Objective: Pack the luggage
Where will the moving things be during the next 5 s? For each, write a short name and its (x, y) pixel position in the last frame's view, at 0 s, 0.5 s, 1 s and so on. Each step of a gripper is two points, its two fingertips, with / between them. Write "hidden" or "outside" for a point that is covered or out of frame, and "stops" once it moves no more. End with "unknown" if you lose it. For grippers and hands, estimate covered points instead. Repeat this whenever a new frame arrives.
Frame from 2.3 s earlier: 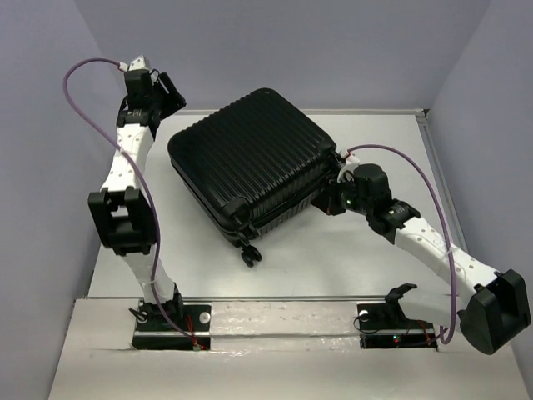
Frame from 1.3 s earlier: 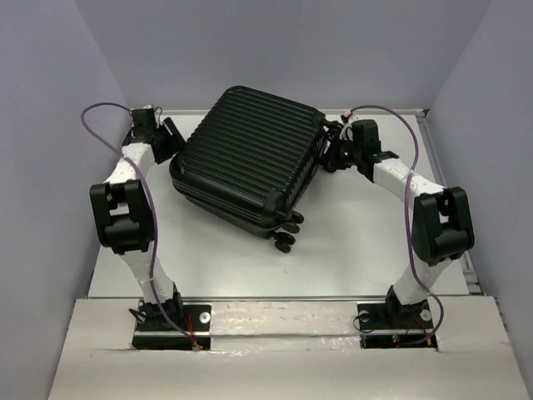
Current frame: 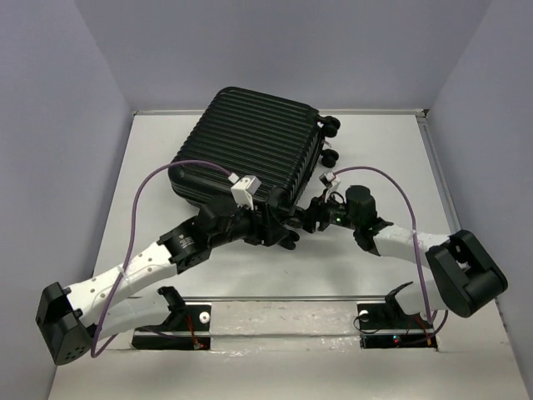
black ribbed suitcase: (247, 156) (247, 155) (248, 154) (253, 155) (253, 166) (252, 160) (253, 157) (263, 150) (274, 148) (276, 147) (277, 152)
robot's left gripper: (272, 227)/(288, 231) (288, 222)/(303, 226) (293, 216)/(307, 218) (305, 192)/(321, 193) (317, 169)/(335, 169) (264, 214)/(282, 216) (279, 224)/(296, 223) (298, 213)/(309, 212) (312, 211)/(324, 208) (295, 197)/(319, 196) (180, 149)/(203, 137)
robot's right gripper: (291, 220)/(298, 214) (285, 217)/(290, 211) (288, 214)/(288, 214) (295, 219)/(295, 219) (275, 241)/(275, 241) (281, 230)/(281, 230) (284, 228)/(284, 228) (291, 223)/(291, 223) (286, 227)/(286, 227) (285, 223)/(285, 223) (273, 255)/(289, 245)

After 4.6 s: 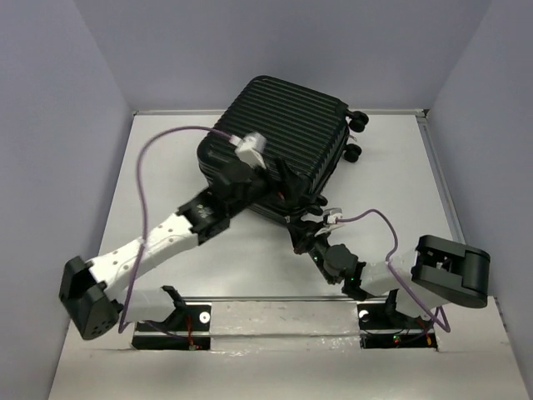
black ribbed suitcase: (276, 147) (277, 153) (277, 153) (277, 153) (277, 153) (275, 156) (273, 158) stops
robot's left gripper: (281, 179)/(304, 178) (182, 155)/(205, 143) (182, 165)/(207, 159) (190, 173)/(215, 170) (191, 174)/(216, 171) (192, 174)/(216, 171) (192, 174)/(216, 171) (187, 173)/(213, 170) (186, 174)/(212, 171) (194, 176)/(219, 173) (197, 178)/(223, 176)
robot's right gripper: (286, 224)/(286, 224) (274, 259)/(291, 248) (307, 247)/(329, 246) (304, 238)/(328, 234) (298, 235)/(313, 230) (286, 242)/(300, 246) (308, 237)/(325, 243) (364, 184)/(376, 197) (360, 174)/(374, 184) (355, 169)/(371, 171) (349, 171)/(368, 169)

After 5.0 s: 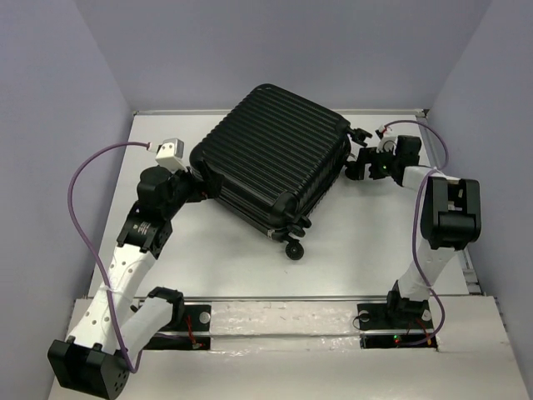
black ribbed suitcase: (272, 159) (271, 159) (268, 160) (265, 160) (265, 161) (266, 161) (266, 161) (266, 161) (264, 165) (253, 170) (248, 170)
robot's left gripper: (197, 178)/(223, 176) (198, 178)/(223, 176) (197, 177)/(223, 176) (197, 177)/(222, 176) (198, 177)/(223, 176) (195, 171)/(221, 169) (201, 113)/(202, 113) (194, 112)/(194, 112) (207, 152)/(207, 152) (195, 186)/(195, 186) (176, 207)/(192, 195)
robot's right gripper: (349, 171)/(368, 169) (342, 168)/(359, 165) (340, 173)/(354, 170) (341, 174)/(352, 174) (345, 178)/(349, 185) (360, 171)/(370, 178) (323, 198)/(323, 198) (323, 196)/(323, 196) (319, 191)/(319, 191) (305, 160)/(312, 161) (301, 139)/(321, 141)

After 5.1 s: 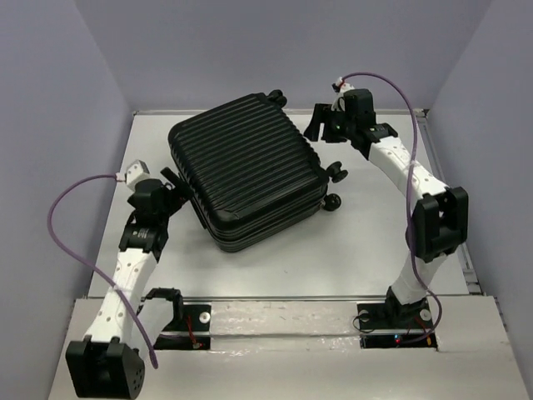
black ribbed suitcase: (247, 170) (247, 170) (247, 170) (247, 170) (249, 169) (257, 167) (265, 164) (272, 160) stops
robot's left gripper: (165, 200)/(187, 183) (189, 191)/(211, 186) (199, 211)/(221, 211) (203, 217)/(226, 218) (208, 216)/(229, 218) (215, 210)/(235, 210) (229, 208)/(247, 206) (225, 184)/(245, 177) (179, 84)/(204, 73) (194, 87)/(211, 80) (218, 107)/(226, 96)
robot's right gripper: (304, 134)/(322, 134) (315, 201)/(320, 197) (316, 213)/(325, 209) (317, 204)/(324, 200) (315, 205)/(316, 205) (292, 219)/(292, 219) (242, 249)/(242, 249) (236, 280)/(250, 265) (298, 238)/(298, 238) (314, 235)/(314, 235) (325, 219)/(325, 219)

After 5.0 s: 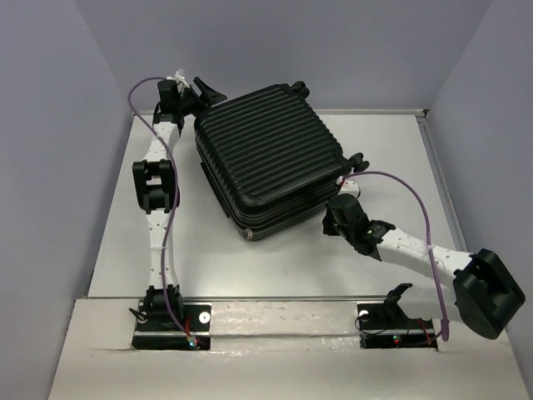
black ribbed suitcase: (272, 160) (268, 160) (257, 164) (254, 169) (251, 171) (251, 170) (252, 168) (252, 166) (252, 164) stops
robot's left gripper: (218, 108)/(226, 96) (219, 136)/(227, 124) (183, 170)/(194, 154) (160, 160)/(174, 140) (213, 155)/(233, 152) (265, 227)/(284, 234) (268, 222)/(288, 230) (269, 222)/(289, 229) (269, 222)/(289, 229) (287, 202)/(307, 209) (304, 199)/(323, 204)
robot's right gripper: (325, 219)/(325, 219) (328, 196)/(328, 196) (321, 169)/(324, 169) (320, 166)/(336, 167) (330, 187)/(331, 187) (319, 223)/(324, 221) (314, 223)/(320, 221) (313, 217)/(318, 215) (317, 210)/(318, 210) (308, 218)/(308, 218) (298, 224)/(298, 224)

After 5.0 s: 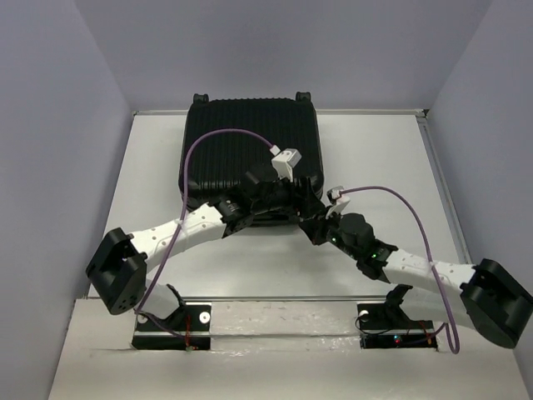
black ribbed suitcase: (252, 162) (250, 163) (250, 163) (257, 165) (276, 167) (281, 169) (281, 169) (283, 168) (275, 166) (267, 164) (268, 162)
robot's left gripper: (304, 199)/(323, 204) (173, 158)/(200, 149) (164, 170)/(188, 159) (187, 166)/(208, 157) (194, 168)/(216, 160) (208, 181)/(230, 175) (209, 183)/(231, 177) (212, 185)/(233, 180) (245, 207)/(267, 208) (261, 218)/(282, 222) (262, 198)/(283, 203)
robot's right gripper: (298, 224)/(298, 224) (293, 228)/(293, 228) (295, 229)/(295, 229) (281, 228)/(281, 228) (225, 232)/(225, 232) (236, 259)/(254, 241) (332, 159)/(357, 161) (326, 151)/(347, 155) (311, 110)/(325, 115) (293, 97)/(308, 100) (323, 160)/(323, 160)

